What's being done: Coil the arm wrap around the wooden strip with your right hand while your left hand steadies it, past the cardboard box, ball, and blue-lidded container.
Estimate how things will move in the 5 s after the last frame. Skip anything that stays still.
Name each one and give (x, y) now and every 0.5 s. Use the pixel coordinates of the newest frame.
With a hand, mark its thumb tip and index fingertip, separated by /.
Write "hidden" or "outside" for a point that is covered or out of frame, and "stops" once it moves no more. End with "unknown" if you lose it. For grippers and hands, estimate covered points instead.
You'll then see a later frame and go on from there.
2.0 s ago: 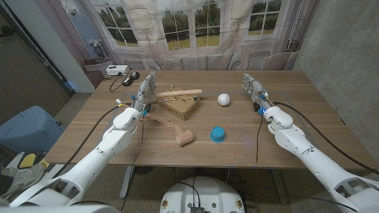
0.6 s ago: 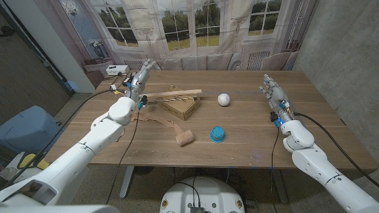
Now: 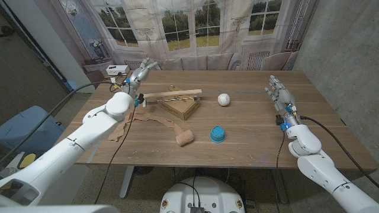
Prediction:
left robot hand: (158, 63)/(149, 58) (155, 66)/(147, 59) (155, 69)/(146, 62) (154, 74)/(145, 65) (153, 78)/(143, 69) (152, 82)/(142, 72) (151, 84)/(141, 75) (150, 87)/(140, 77) (150, 90)/(141, 80) (150, 93)/(142, 82) (151, 95)/(144, 85)
right robot hand: (265, 89)/(271, 76) (268, 89)/(275, 76) (268, 90)/(275, 77) (268, 91)/(275, 79) (267, 92)/(275, 80) (266, 92)/(274, 80) (266, 92)/(274, 81) (266, 93)/(274, 81) (267, 95)/(274, 83) stops

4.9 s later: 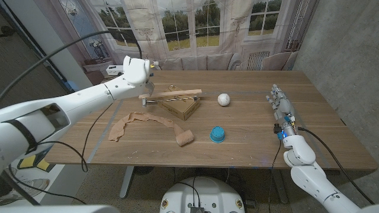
wooden clip hanger: (171, 95) (171, 95) (171, 95) (171, 95) (171, 95) (172, 94) (171, 90) (168, 84) (168, 79) (174, 69) (178, 70)
left robot hand: (151, 95)/(144, 85) (152, 97)/(147, 87) (153, 99)/(149, 89) (155, 101)/(151, 91) (155, 102)/(153, 92) (156, 101)/(154, 92) (156, 97)/(154, 89) (157, 92)/(154, 84) (161, 86)/(157, 78) (169, 78)/(161, 72) (167, 79)/(162, 72)
right robot hand: (266, 96)/(274, 85) (266, 97)/(274, 85) (266, 98)/(274, 86) (266, 98)/(274, 87) (266, 98)/(274, 87) (266, 98)/(274, 87) (267, 98)/(274, 87) (267, 98)/(275, 87) (268, 99)/(276, 88) (271, 101)/(278, 89) (272, 102)/(280, 91)

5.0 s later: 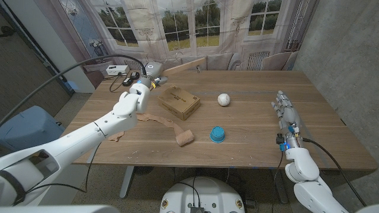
right robot hand: (272, 102)/(280, 91) (274, 104)/(281, 92) (274, 108)/(278, 96) (266, 107)/(269, 99) (249, 113)/(254, 103) (235, 116)/(241, 105) (223, 117)/(228, 104) (211, 120)/(216, 105) (202, 122)/(206, 107) (196, 126)/(198, 110) (190, 129)/(191, 113)

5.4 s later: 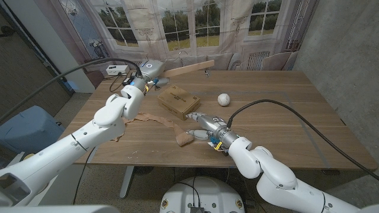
beige arm wrap bandage: (154, 124) (154, 124) (154, 124) (154, 124) (154, 125) (154, 125) (154, 125) (155, 124) (156, 124) (163, 121) (174, 116)
right robot hand: (186, 132)/(186, 115) (182, 135)/(181, 119) (180, 138)/(179, 122) (181, 141)/(180, 125) (182, 144)/(181, 128) (185, 146)/(181, 131) (187, 144)/(182, 130) (186, 140)/(184, 126) (186, 135)/(185, 123) (196, 121)/(199, 108) (206, 108)/(211, 95)

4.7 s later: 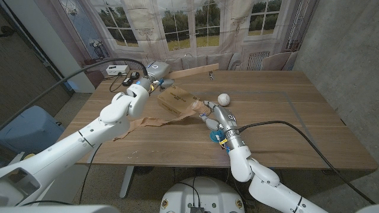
wooden clip hanger: (185, 73) (187, 73) (188, 74) (191, 75) (196, 76) (204, 78) (211, 80) (216, 80) (222, 82) (228, 86) (232, 89)
beige arm wrap bandage: (166, 120) (178, 114) (201, 103) (231, 90) (248, 80) (264, 68) (272, 58) (274, 49) (270, 41) (269, 33) (266, 25)
left robot hand: (174, 82)/(169, 74) (174, 82)/(170, 74) (176, 82)/(172, 74) (178, 82)/(174, 74) (182, 83)/(178, 74) (189, 84)/(185, 74) (194, 85)/(191, 74) (198, 85)/(195, 73) (203, 86)/(201, 74) (207, 88)/(206, 75) (212, 91)/(210, 77)
right robot hand: (200, 115)/(204, 102) (210, 103)/(216, 91) (225, 89)/(236, 77) (246, 74)/(260, 62) (261, 65)/(279, 50) (275, 53)/(298, 38) (284, 38)/(310, 22) (285, 21)/(313, 4) (283, 6)/(313, 0) (283, 1)/(312, 0) (284, 0)/(311, 0)

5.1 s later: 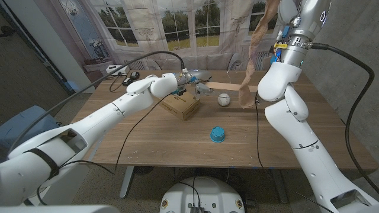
wooden clip hanger: (233, 89) (237, 91) (238, 90) (237, 85) (235, 76) (234, 71) (231, 68) (229, 66) (227, 67) stops
beige arm wrap bandage: (265, 24) (268, 22) (272, 30) (278, 45) (283, 56) (282, 64) (273, 70) (264, 76) (259, 80) (254, 85) (249, 89)
left robot hand: (213, 91)/(211, 78) (217, 93)/(215, 79) (218, 93)/(216, 78) (215, 89)/(213, 75) (214, 83)/(211, 71) (213, 80)/(209, 67) (211, 78)/(207, 66) (210, 76)/(205, 64) stops
right robot hand: (284, 0)/(310, 0) (288, 0)/(312, 0) (294, 2)/(315, 0) (300, 13)/(319, 5) (309, 35)/(326, 32) (306, 55)/(323, 53) (295, 71)/(310, 69) (283, 87)/(296, 85) (276, 94)/(288, 91) (268, 100)/(280, 97) (261, 107)/(272, 102)

